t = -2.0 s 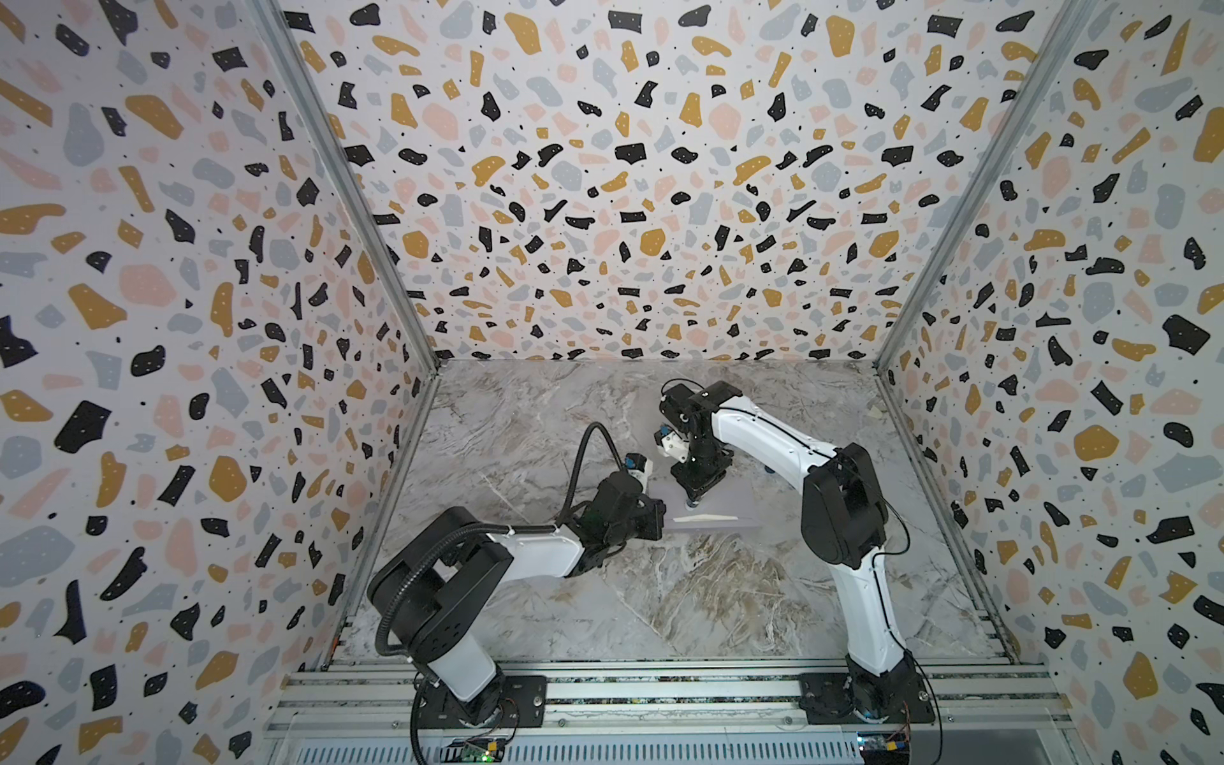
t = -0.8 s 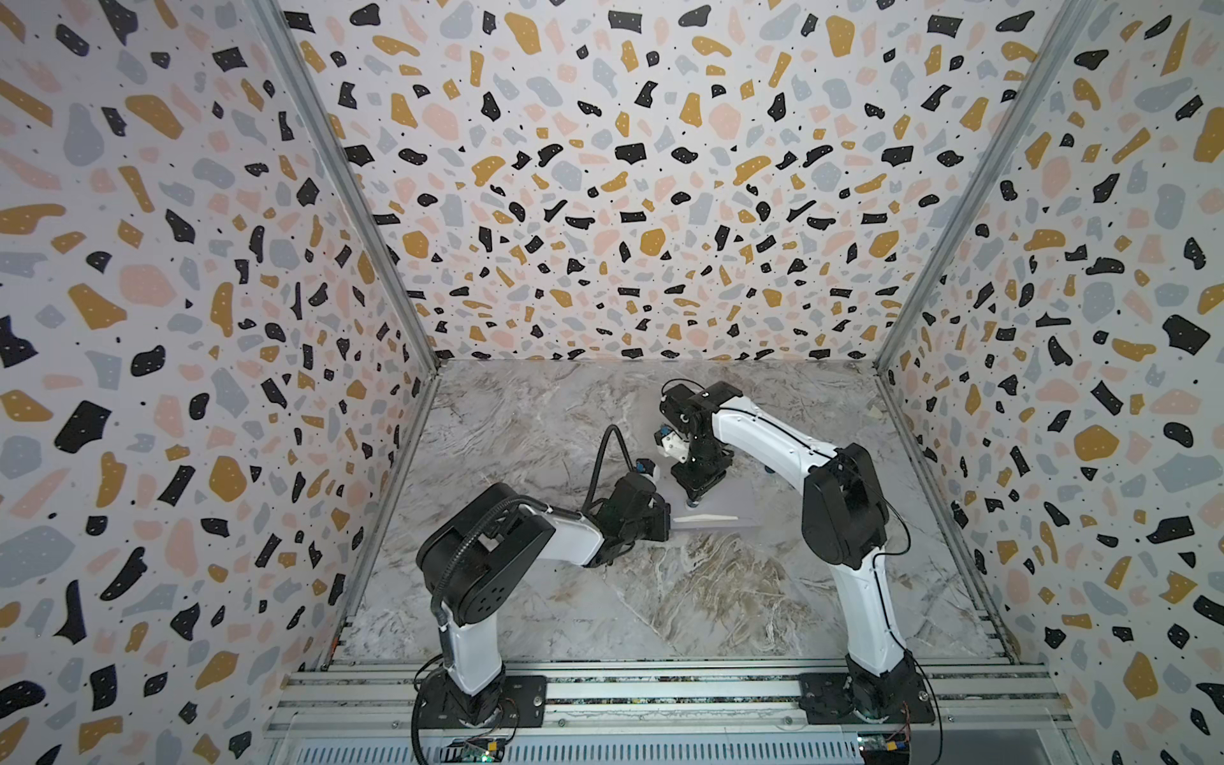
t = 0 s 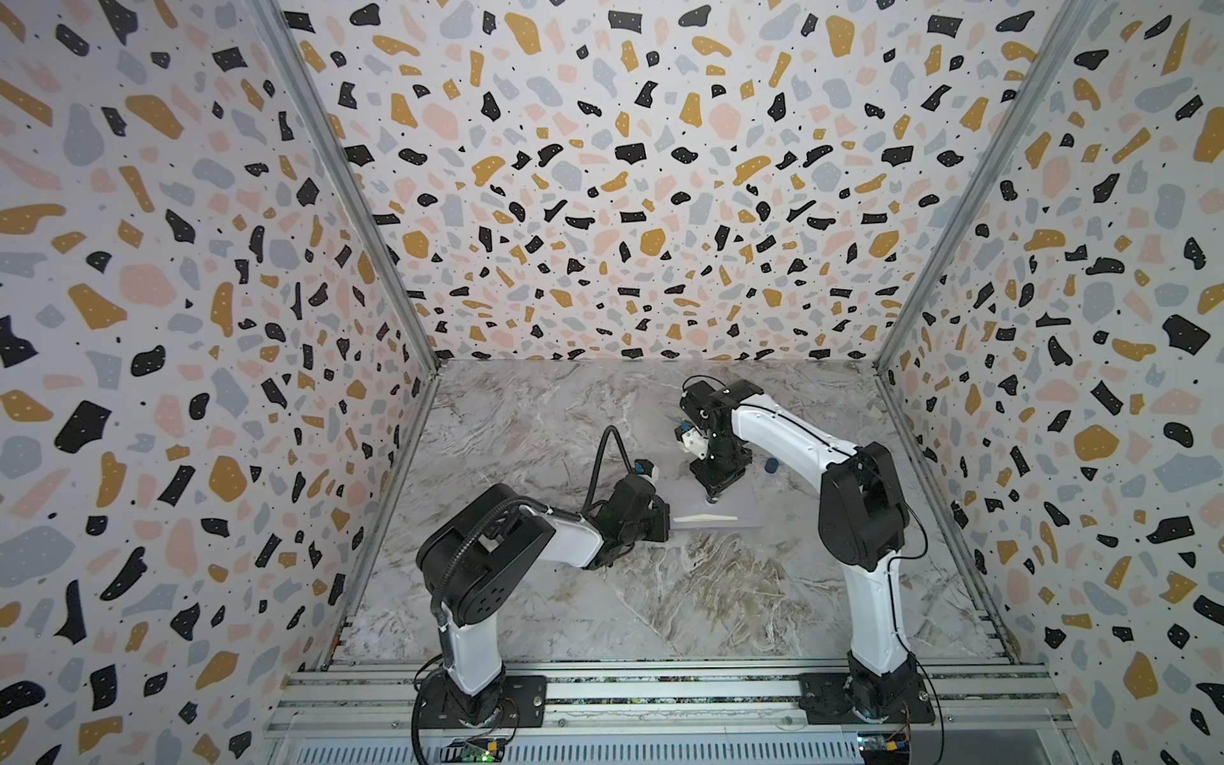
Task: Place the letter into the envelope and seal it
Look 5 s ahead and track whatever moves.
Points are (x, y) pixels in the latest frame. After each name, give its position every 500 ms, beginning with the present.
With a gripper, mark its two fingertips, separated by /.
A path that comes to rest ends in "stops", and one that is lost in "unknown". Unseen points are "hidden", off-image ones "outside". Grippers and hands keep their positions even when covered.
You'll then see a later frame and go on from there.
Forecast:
blue and white glue stick: (713, 490) (727, 487) (724, 487) (710, 488) (695, 489) (715, 490) (735, 487) (731, 466) (735, 428) (739, 421) (716, 422)
robot's left gripper: (664, 515)/(666, 515) (664, 514)/(665, 514) (663, 514)/(665, 514) (663, 514)/(665, 514) (663, 514)/(664, 514) (663, 514)/(664, 514) (663, 514)/(664, 514) (662, 514)/(663, 514) (658, 494)/(665, 495) (643, 443)/(668, 453) (649, 430)/(663, 438)
robot's right gripper: (709, 494)/(718, 488) (730, 495)/(739, 490) (693, 478)/(702, 472) (685, 492)/(693, 487) (689, 494)/(698, 488) (714, 496)/(723, 490) (732, 496)/(741, 491) (723, 463)/(733, 458) (731, 432)/(742, 427) (747, 428)/(757, 423) (715, 441)/(721, 433)

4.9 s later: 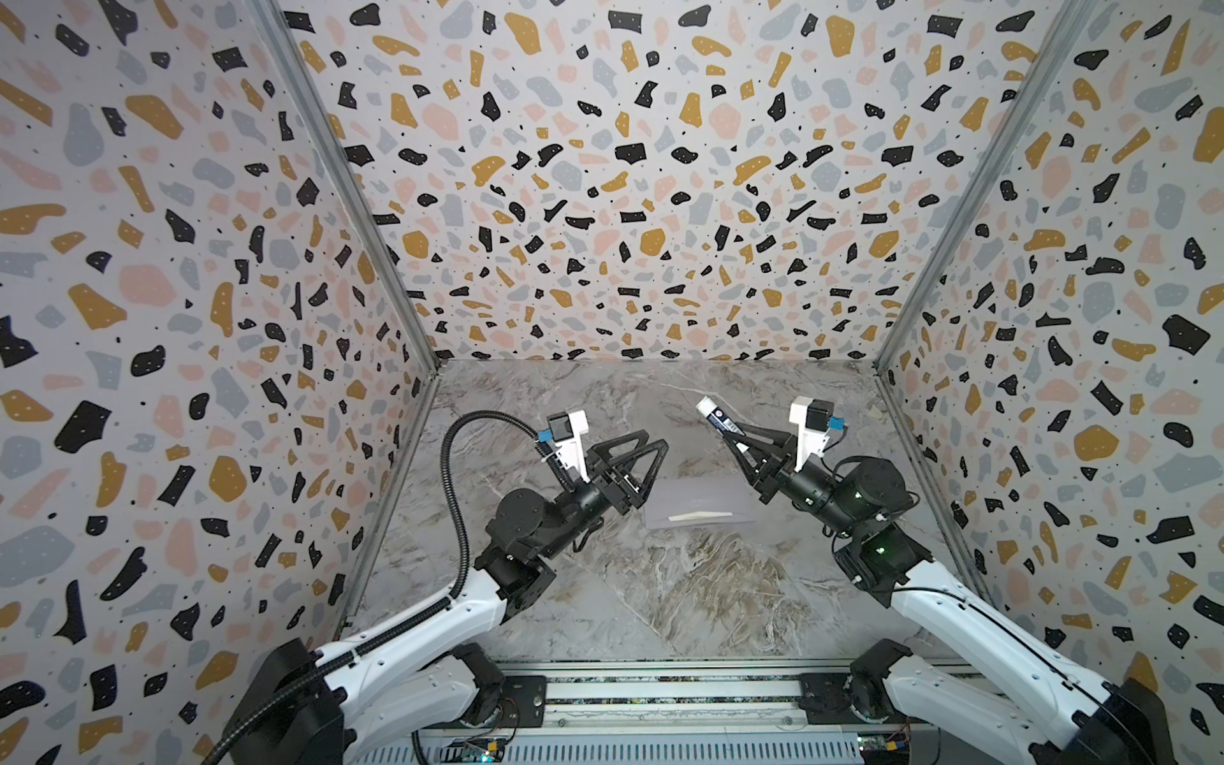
blue and white glue stick: (721, 421) (697, 429) (676, 437) (669, 440) (667, 442) (654, 451) (651, 463) stops
robot's left gripper: (646, 433)/(665, 444) (663, 434)/(671, 436) (668, 433)/(674, 434) (671, 430)/(675, 430) (665, 429)/(670, 430) (652, 435)/(662, 438) (651, 448)/(661, 453) stops
robot's right gripper: (725, 435)/(732, 429) (698, 443)/(705, 435) (684, 451)/(691, 443) (677, 453)/(684, 445) (673, 456)/(684, 444) (706, 460)/(748, 437) (720, 481)/(757, 490) (717, 510)/(740, 538) (710, 515)/(727, 541) (712, 512)/(722, 529) (710, 517)/(713, 521)

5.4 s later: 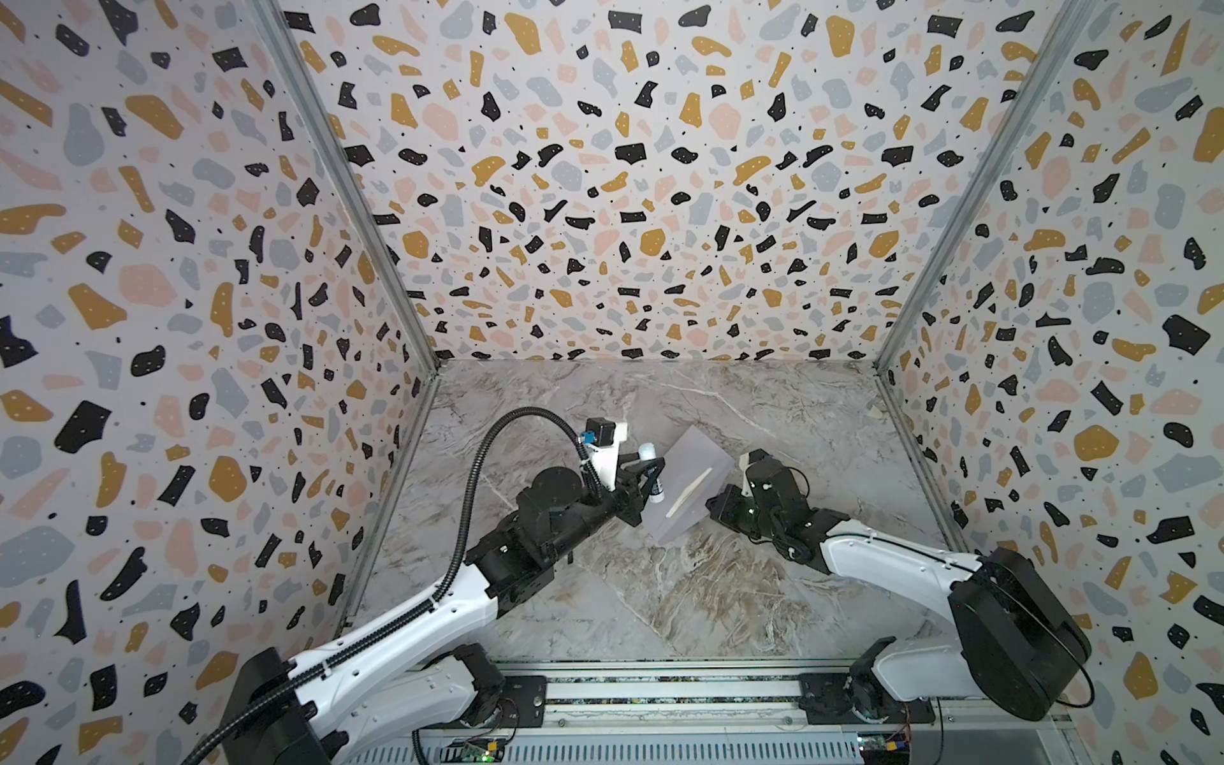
pale lilac envelope: (683, 486) (667, 493) (662, 534) stops
cream paper letter: (688, 492) (675, 495) (665, 532) (666, 534) (671, 537) (671, 537) (671, 537) (671, 537) hidden hidden hidden
blue and white glue stick: (650, 472) (648, 472) (648, 474) (642, 484) (629, 501) (629, 520) (630, 530) stops
robot's left gripper: (651, 456)/(662, 461) (648, 457)/(659, 461) (649, 458)/(660, 463) (645, 462)/(656, 467) (629, 492)/(640, 495) (628, 517)/(638, 520) stops
robot's right gripper: (707, 499)/(707, 499) (698, 496)/(699, 496) (694, 516)/(694, 516) (683, 505)/(694, 502) (723, 482)/(732, 479) (731, 499)/(731, 499) (707, 517)/(707, 517) (695, 521)/(695, 521) (677, 521)/(677, 521) (669, 529)/(669, 529) (658, 530)/(658, 531)

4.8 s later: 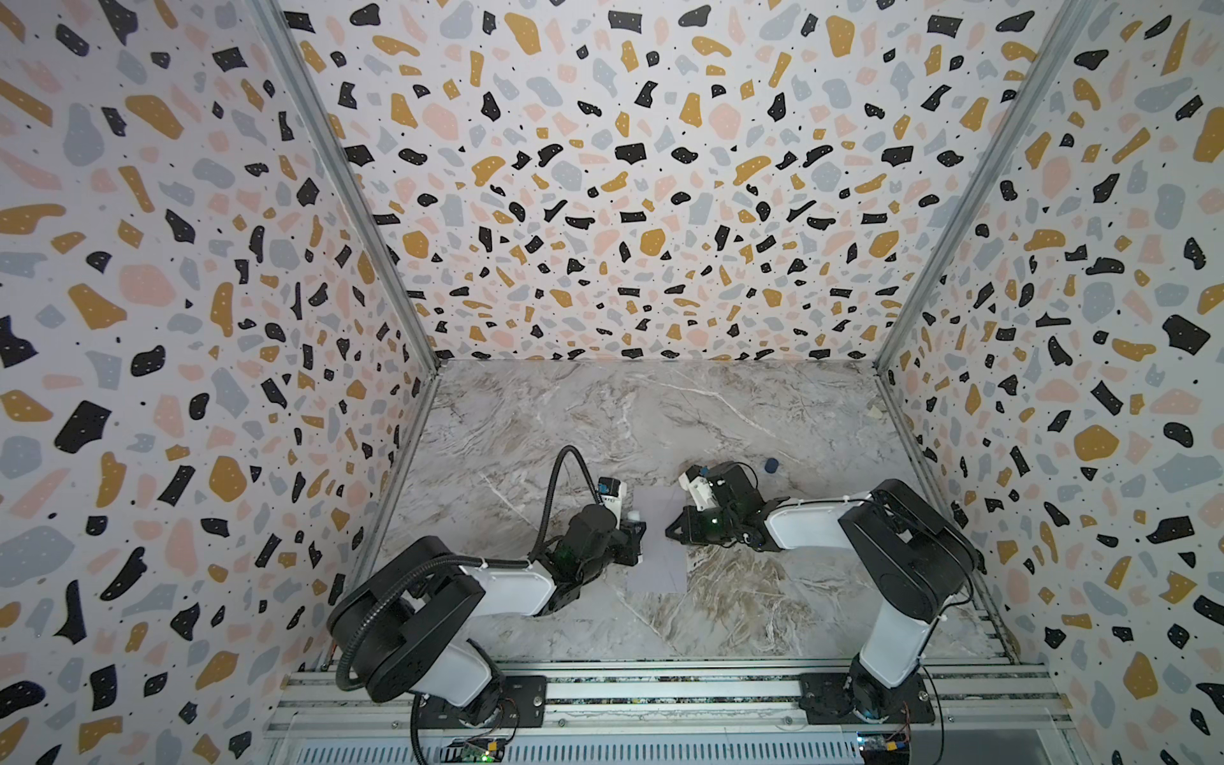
robot's right gripper: (664, 530)/(664, 530) (653, 531)/(653, 531) (652, 532)/(653, 532) (659, 545)/(659, 545) (658, 532)/(658, 532) (657, 546)/(657, 546) (657, 571)/(657, 571) (656, 566)/(656, 566) (666, 548)/(666, 548) (687, 528)/(687, 528) (698, 521)/(698, 521)

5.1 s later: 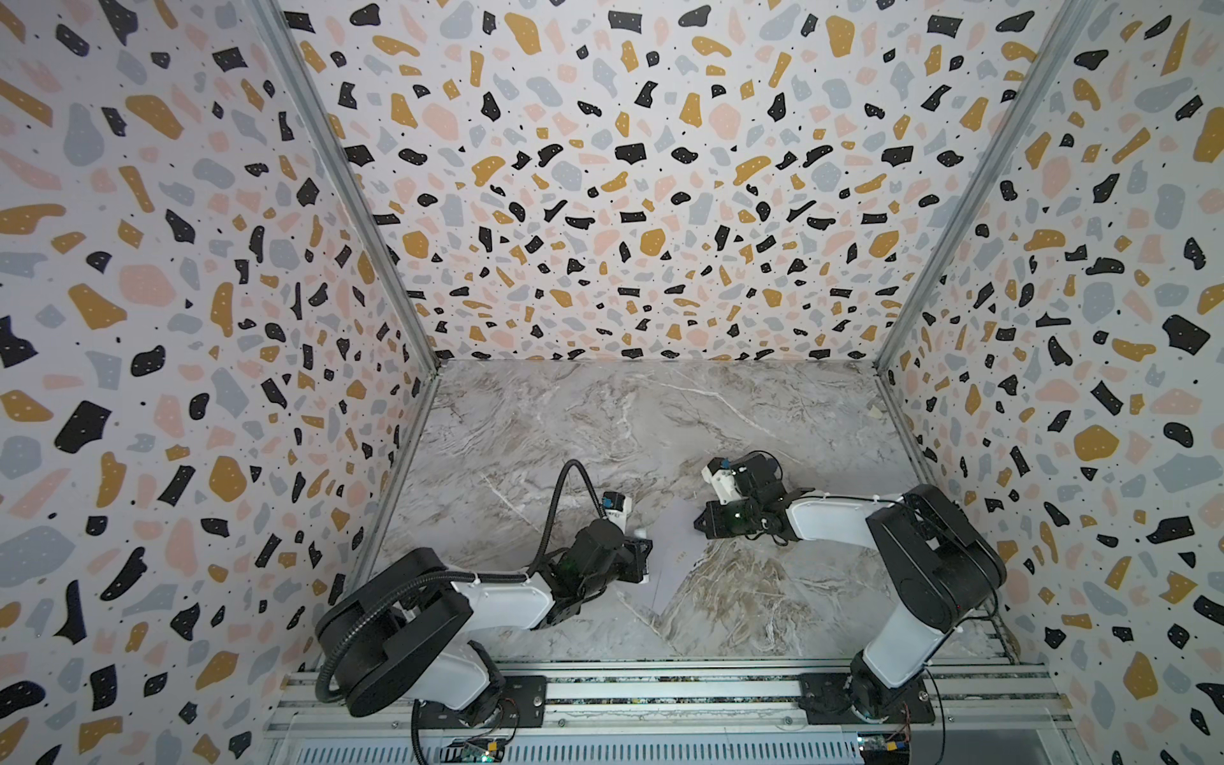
blue and white glue stick: (641, 555) (641, 555) (641, 555) (641, 555) (641, 555) (642, 550) (649, 525) (643, 505) stops
robot's left gripper: (639, 543)/(648, 544) (639, 543)/(648, 544) (639, 543)/(648, 544) (639, 543)/(649, 544) (639, 543)/(648, 544) (638, 542)/(648, 544) (647, 517)/(657, 519) (640, 489)/(651, 492) stops
robot's right gripper: (692, 524)/(692, 524) (661, 546)/(661, 546) (653, 563)/(653, 563) (652, 577)/(652, 577) (671, 553)/(671, 553) (701, 524)/(701, 524) (705, 493)/(713, 492) (714, 530)/(743, 532) (702, 529)/(731, 536) (684, 517)/(711, 523) (661, 510)/(686, 515)

